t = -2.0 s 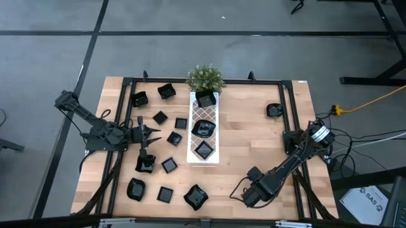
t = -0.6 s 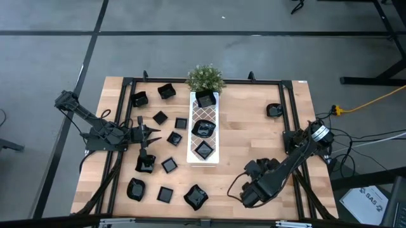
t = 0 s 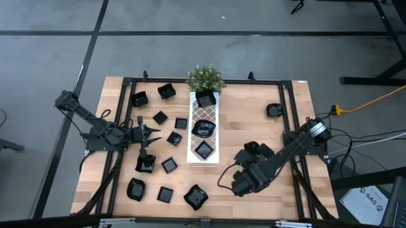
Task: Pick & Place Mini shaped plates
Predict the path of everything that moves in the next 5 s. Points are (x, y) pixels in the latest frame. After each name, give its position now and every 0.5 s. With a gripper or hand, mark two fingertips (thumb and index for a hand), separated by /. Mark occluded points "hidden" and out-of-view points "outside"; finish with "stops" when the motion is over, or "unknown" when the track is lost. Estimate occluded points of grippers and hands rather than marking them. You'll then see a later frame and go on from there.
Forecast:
black curved mini plate: (252, 150) (243, 134) (231, 112) (217, 120) (203, 129) stops
robot's right gripper: (249, 159)/(249, 159) (240, 144)/(240, 144) (231, 121)/(231, 121) (218, 124)/(218, 124) (210, 136)/(210, 136) (210, 132)/(210, 132) (211, 134)/(210, 131) (216, 136)/(215, 128) (238, 130)/(240, 122) (238, 137)/(241, 130) (231, 171)/(229, 163)

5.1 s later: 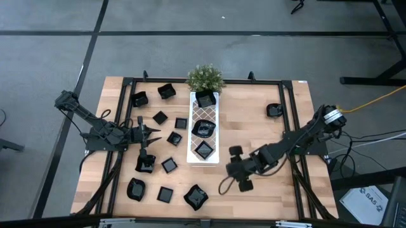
black flared square mini plate: (196, 197) (196, 197) (196, 197) (196, 197) (196, 197) (196, 197) (195, 198) (193, 195) (188, 188) (190, 159) (196, 127)
robot's right gripper: (229, 175)/(227, 167) (219, 189)/(215, 182) (213, 198)/(209, 192) (209, 204)/(204, 198) (206, 206)/(201, 201) (205, 203)/(202, 200) (204, 201)/(204, 201) (202, 197)/(202, 197) (198, 190)/(198, 190) (198, 163)/(198, 163) (204, 128)/(204, 127)

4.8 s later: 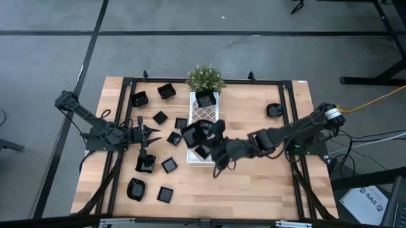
black flared square mini plate: (193, 135) (199, 115) (204, 96) stops
hand on the left: outside outside outside outside outside outside outside (6, 10)/(8, 15) (29, 10)/(32, 15) (107, 19)/(103, 28) (174, 20)/(170, 28)
hand on the right: outside outside outside outside outside outside (62, 4)/(67, 8) (53, 8)/(60, 12) (74, 12)/(79, 16) outside outside
robot's right gripper: (202, 141)/(202, 141) (207, 111)/(207, 111) (210, 101)/(210, 101) (212, 101)/(212, 101) (211, 101)/(211, 101) (212, 103)/(211, 100) (218, 106)/(218, 101) (232, 111)/(232, 107) (237, 113)/(239, 109) (251, 105)/(255, 101) (257, 108)/(261, 105)

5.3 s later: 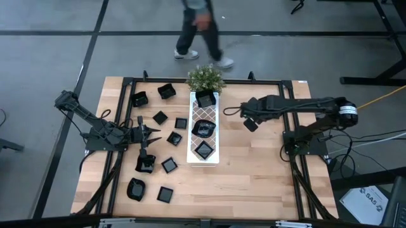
hand on the left: (209, 21)/(206, 28) outside outside outside (360, 14)/(355, 22) (367, 37)/(362, 44) outside outside outside outside outside
robot's right gripper: (256, 115)/(260, 112) (263, 119)/(266, 115) (270, 125)/(274, 118) (270, 126)/(274, 119) (271, 127)/(275, 120) (269, 124)/(274, 118) (267, 119)/(272, 112) (265, 119)/(268, 114) (266, 117)/(267, 116) (267, 112)/(267, 112) (263, 111)/(263, 111)

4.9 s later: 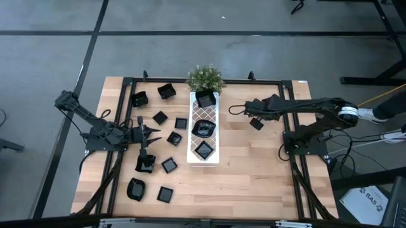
black curved mini plate: hidden (261, 103) (251, 99) (234, 106) (217, 113) (205, 122) (202, 126) stops
robot's right gripper: (264, 111)/(264, 111) (255, 109)/(255, 109) (248, 106)/(248, 106) (240, 104)/(240, 104) (222, 121)/(222, 121) (215, 131)/(215, 131) (211, 133)/(211, 133) (211, 134)/(211, 132) (212, 135)/(210, 130) (209, 135)/(208, 129) (203, 138)/(203, 134)

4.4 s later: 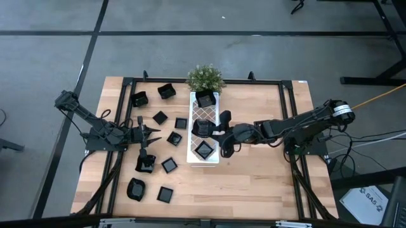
robot's right gripper: (209, 134)/(208, 129) (204, 138)/(204, 134) (198, 137)/(198, 135) (200, 129)/(201, 127) (208, 138)/(208, 135) (209, 140)/(209, 132) (206, 138)/(206, 132) (206, 135)/(206, 135) (207, 131)/(207, 131) (209, 131)/(209, 131) (207, 135)/(207, 134)

